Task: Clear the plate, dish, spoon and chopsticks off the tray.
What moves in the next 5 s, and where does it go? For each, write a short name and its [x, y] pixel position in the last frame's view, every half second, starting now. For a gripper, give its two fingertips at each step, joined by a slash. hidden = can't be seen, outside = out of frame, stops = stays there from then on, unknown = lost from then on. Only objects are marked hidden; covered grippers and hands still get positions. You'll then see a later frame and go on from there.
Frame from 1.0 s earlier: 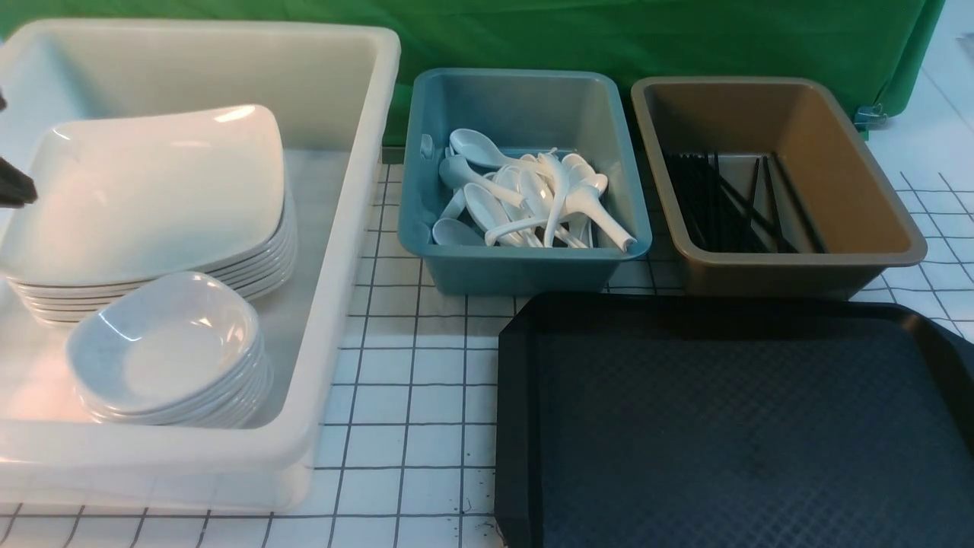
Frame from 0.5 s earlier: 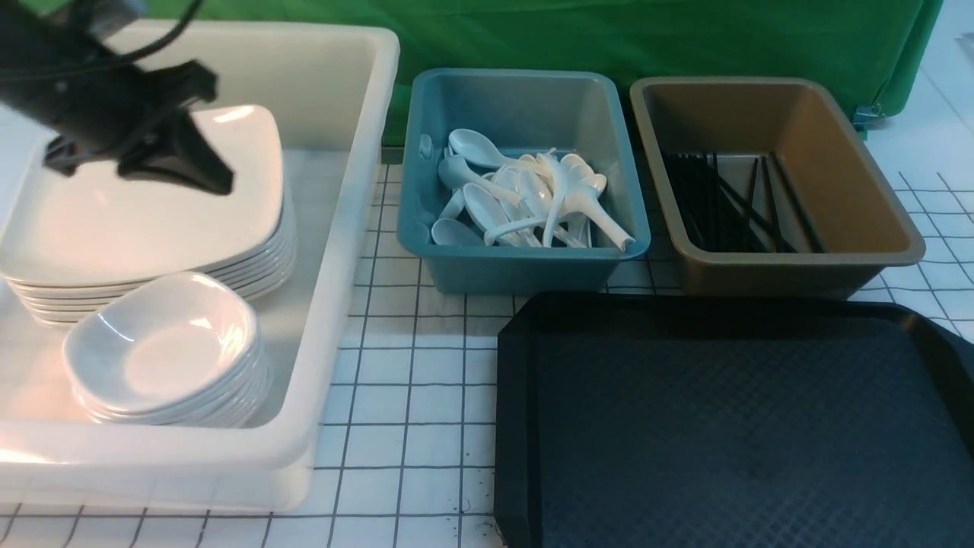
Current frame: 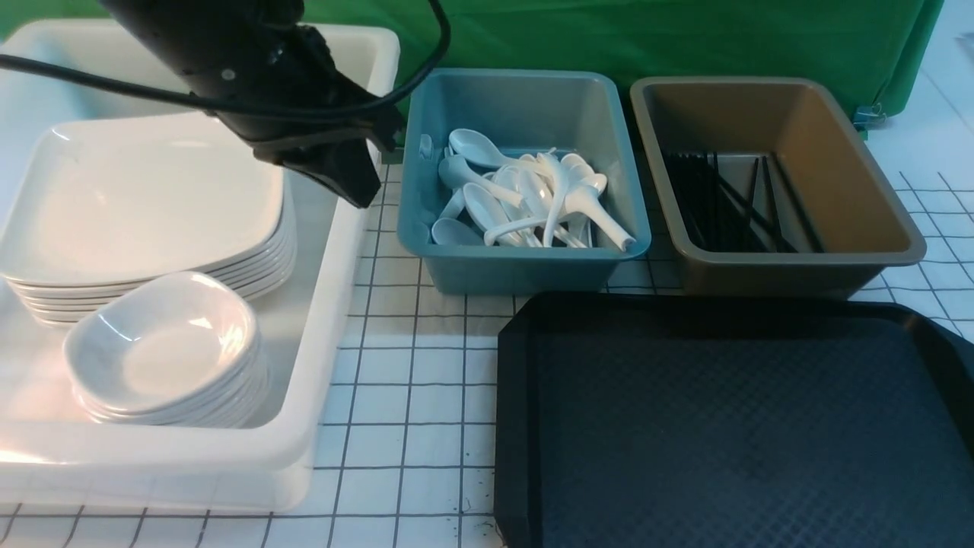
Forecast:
robot's left gripper: [365, 186]/[365, 186] [374, 185]/[374, 185] [376, 185]/[377, 185] [376, 185]/[377, 185] [376, 185]/[377, 185] [377, 183]/[378, 183] [384, 173]/[384, 173] [381, 179]/[382, 179] [379, 184]/[381, 184] [390, 172]/[391, 172] [276, 43]/[278, 43]
robot's right gripper: outside [941, 478]/[943, 472] outside outside outside outside/[949, 546] outside outside outside outside outside

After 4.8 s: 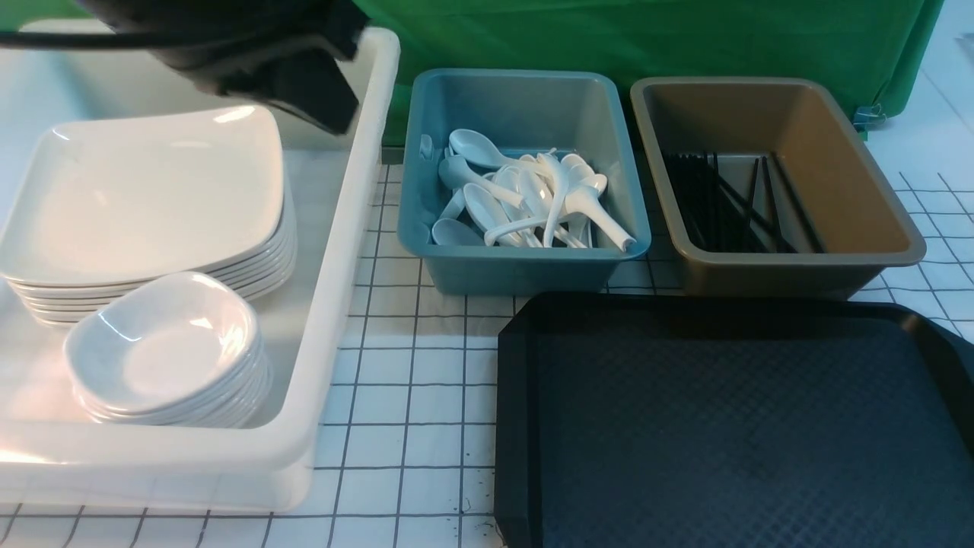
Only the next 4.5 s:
robot's left gripper: [340, 107]/[342, 107] [155, 91]/[157, 92] [75, 292]/[77, 293] [77, 340]/[79, 340] outside outside [0, 482]/[2, 481] stops

